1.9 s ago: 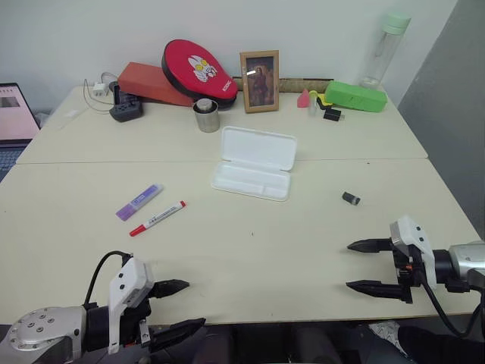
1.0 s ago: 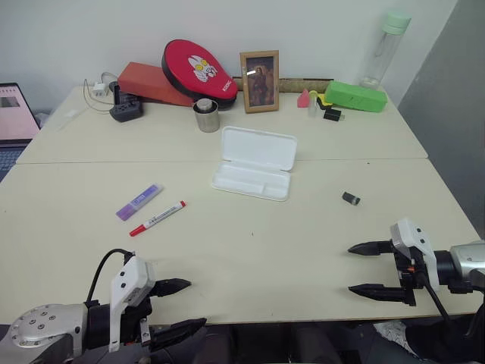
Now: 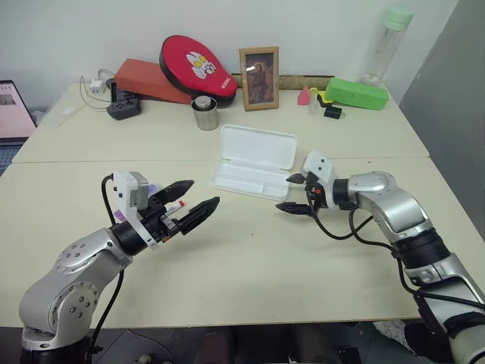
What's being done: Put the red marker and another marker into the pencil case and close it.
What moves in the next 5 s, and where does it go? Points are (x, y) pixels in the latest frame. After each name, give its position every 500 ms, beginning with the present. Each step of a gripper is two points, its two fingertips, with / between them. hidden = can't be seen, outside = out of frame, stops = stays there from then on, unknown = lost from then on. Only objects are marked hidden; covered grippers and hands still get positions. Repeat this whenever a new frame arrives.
white plastic pencil case: (255, 164) (255, 164) (254, 165) (252, 168) (247, 198) stops
left gripper: (194, 181)/(220, 198) (187, 177)/(215, 194) (189, 175)/(216, 194) (191, 180)/(217, 203) (185, 205)/(208, 234) (186, 202)/(208, 231) (154, 192)/(178, 216) (124, 187)/(149, 205) (128, 196)/(151, 209) (128, 198)/(148, 209) (127, 199)/(146, 208)
right gripper: (286, 180)/(275, 206) (272, 189)/(264, 213) (267, 194)/(264, 205) (267, 198)/(265, 204) (275, 226)/(276, 233) (273, 227)/(275, 235) (264, 207)/(268, 233) (256, 190)/(260, 233) (261, 185)/(259, 227) stops

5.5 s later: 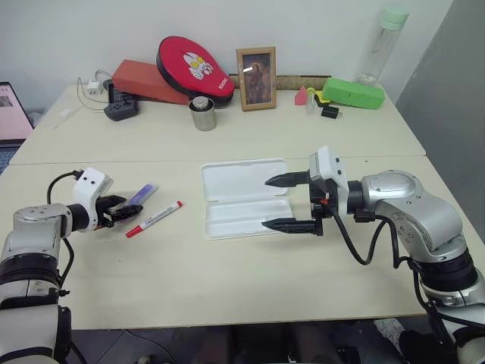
red and white marker: (157, 218) (157, 218) (157, 218) (157, 218) (156, 221) (186, 219) (239, 202) (249, 203) stops
left gripper: (127, 199)/(143, 207) (148, 180)/(168, 200) (157, 202)/(174, 224) (159, 211)/(172, 227) (159, 215)/(167, 223) (191, 212)/(196, 220) (243, 197)/(246, 206) (253, 199)/(255, 207) (260, 189)/(262, 215) (213, 149)/(225, 178) (170, 174)/(186, 196)
right gripper: (264, 183)/(261, 223) (267, 180)/(263, 221) (272, 180)/(266, 219) (274, 182)/(268, 220) (277, 181)/(270, 220) (286, 178)/(280, 218) (305, 184)/(294, 223) (309, 186)/(296, 223) (310, 185)/(296, 223) (304, 181)/(291, 221) (293, 181)/(283, 222)

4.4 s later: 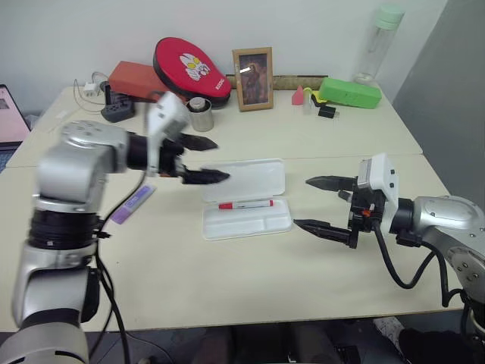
purple highlighter marker: (136, 202) (136, 202) (136, 202) (137, 206) (158, 222) (233, 213) (234, 218) (235, 222) stops
left gripper: (218, 146)/(230, 176) (176, 171)/(192, 194) (135, 195)/(155, 210) (136, 200)/(149, 209) (159, 214)/(167, 223) (238, 206)/(241, 220) (238, 208)/(241, 227) (239, 209)/(241, 233) (243, 208)/(245, 237) (285, 171)/(295, 204) (298, 156)/(312, 190)
right gripper: (305, 181)/(293, 221) (294, 181)/(284, 222) (283, 181)/(276, 223) (284, 182)/(277, 224) (296, 178)/(289, 222) (312, 180)/(304, 222) (313, 182)/(304, 224) (315, 184)/(304, 225) (319, 185)/(306, 225) (349, 185)/(331, 207) (353, 188)/(339, 201)

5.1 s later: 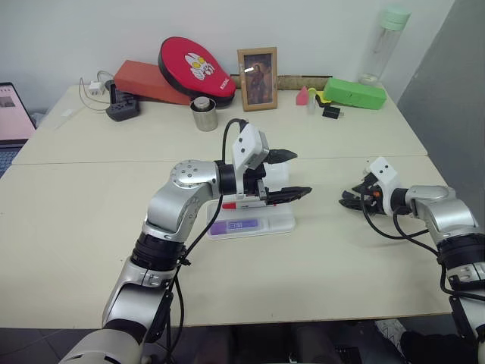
white plastic pencil case: (247, 199) (247, 199) (247, 199) (247, 199) (247, 199) (247, 199) (247, 199) (247, 200) (247, 208) (248, 215) (248, 218)
small dark eraser: (351, 199) (348, 194) (300, 210) (283, 220) (283, 221) (283, 221) (283, 221) (283, 221) hidden hidden hidden
left gripper: (298, 155)/(312, 190) (295, 152)/(310, 186) (243, 177)/(255, 210) (226, 185)/(237, 220) (205, 173)/(222, 205) (172, 154)/(196, 180) (161, 153)/(188, 176) (161, 157)/(188, 180) (176, 171)/(198, 198) (192, 186)/(208, 216) (197, 188)/(211, 221)
right gripper: (352, 189)/(339, 201) (341, 189)/(339, 196) (291, 207)/(292, 214) (277, 212)/(277, 225) (271, 180)/(267, 201) (262, 130)/(252, 155) (262, 134)/(257, 147) (262, 153)/(261, 156) (260, 177)/(260, 180) (258, 201)/(258, 204) (257, 212)/(258, 215)

